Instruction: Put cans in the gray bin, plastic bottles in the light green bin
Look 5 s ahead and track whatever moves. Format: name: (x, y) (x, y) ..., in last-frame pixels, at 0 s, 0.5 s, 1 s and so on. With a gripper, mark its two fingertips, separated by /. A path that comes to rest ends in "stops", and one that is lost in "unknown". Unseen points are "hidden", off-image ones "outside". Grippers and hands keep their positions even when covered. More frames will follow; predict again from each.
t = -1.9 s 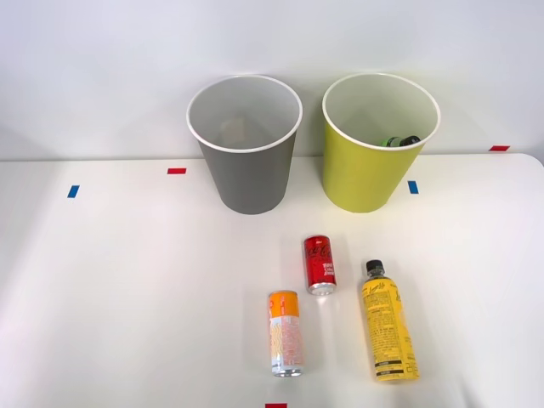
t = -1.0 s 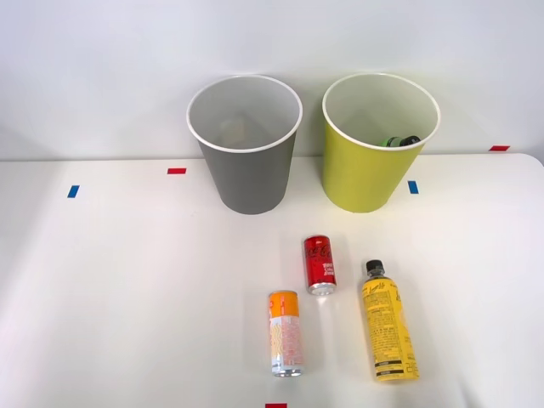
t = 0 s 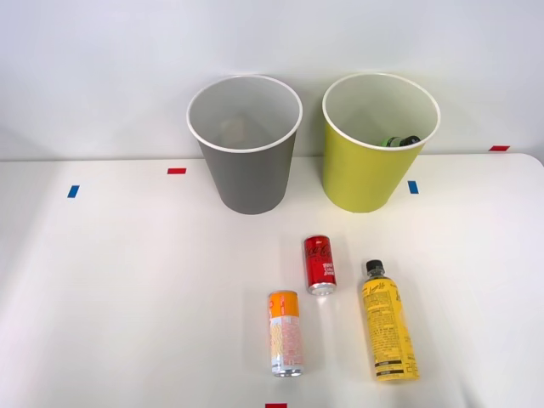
robot gripper: outside outside outside outside outside outside outside (416, 368)/(488, 365) (407, 349)/(475, 347) (397, 343)/(463, 346) (378, 316)/(443, 321)

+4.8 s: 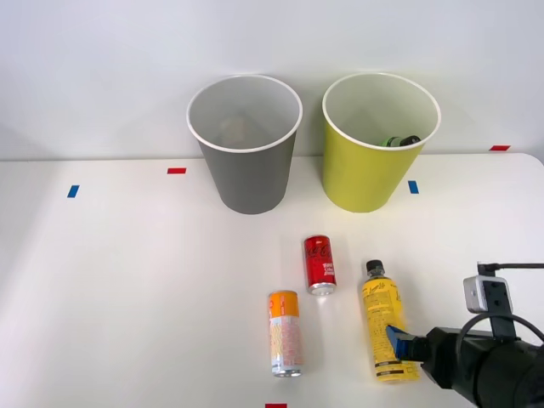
yellow plastic bottle: (388, 324) (388, 324) (388, 324) (388, 324) (388, 324) (388, 324) (388, 324) (389, 324) (392, 321) (397, 309) (402, 286)
robot gripper: (388, 327)/(453, 333) (362, 299)/(429, 303) (363, 293)/(428, 296) (366, 292)/(428, 294) (364, 297)/(425, 296) (360, 299)/(420, 297) (356, 300)/(415, 298) (360, 300)/(409, 298) (368, 296)/(404, 294) (369, 288)/(406, 282) (368, 267)/(415, 257)

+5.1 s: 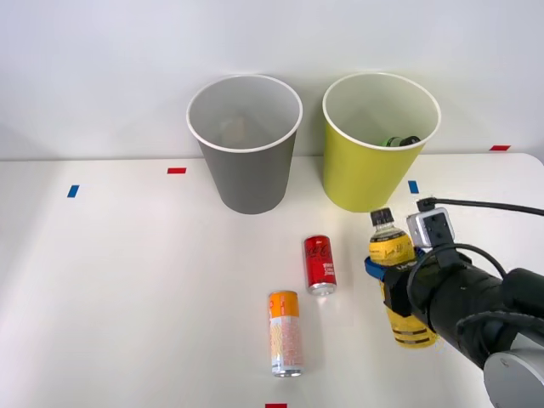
yellow plastic bottle: (401, 281) (400, 235) (400, 178) (407, 122) (409, 89) (402, 64) (394, 40) (374, 86) (366, 131) stops
robot gripper: (367, 263)/(416, 252) (371, 213)/(426, 210) (375, 154)/(436, 158) (383, 96)/(446, 104) (389, 63)/(448, 73) (385, 39)/(438, 49) (382, 14)/(429, 25) (368, 7)/(414, 14) (354, 24)/(416, 33) (375, 82)/(440, 90) (391, 138)/(458, 145)

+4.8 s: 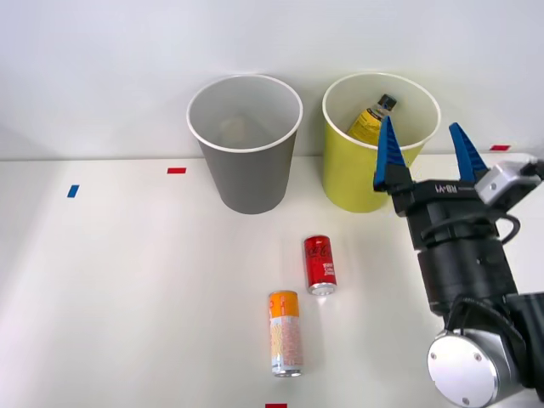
robot gripper: (387, 117)/(454, 124) (397, 170)/(465, 177) (407, 222)/(477, 231) (415, 263)/(488, 271) (422, 279)/(497, 287) (427, 297)/(502, 304) (425, 322)/(492, 325) (423, 351)/(487, 353) (419, 384)/(490, 386) (416, 402)/(491, 404) (411, 404)/(487, 405)

